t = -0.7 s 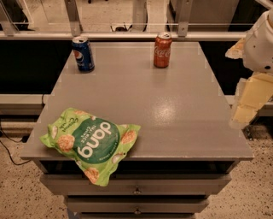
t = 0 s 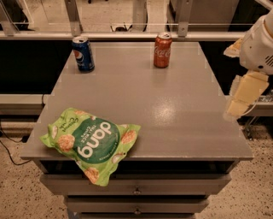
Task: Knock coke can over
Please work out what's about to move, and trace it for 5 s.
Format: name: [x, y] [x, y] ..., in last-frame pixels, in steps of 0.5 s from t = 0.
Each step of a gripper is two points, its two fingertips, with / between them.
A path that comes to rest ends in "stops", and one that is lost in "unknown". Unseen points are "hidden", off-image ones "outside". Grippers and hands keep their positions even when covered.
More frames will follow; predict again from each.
red coke can: [163, 50] [163, 50] [163, 50] [163, 50] [163, 50] [163, 50] [163, 50] [161, 50] [156, 52] [148, 58] [137, 70]
robot gripper: [228, 118]/[225, 53] [213, 103]/[216, 46] [200, 92]/[208, 42] [188, 82]/[199, 40] [175, 72]/[191, 37] [169, 70]/[184, 38] [161, 70]/[173, 41] [157, 68]/[166, 39] [155, 69]/[161, 39] [156, 71]/[157, 40] [160, 76]/[158, 43]

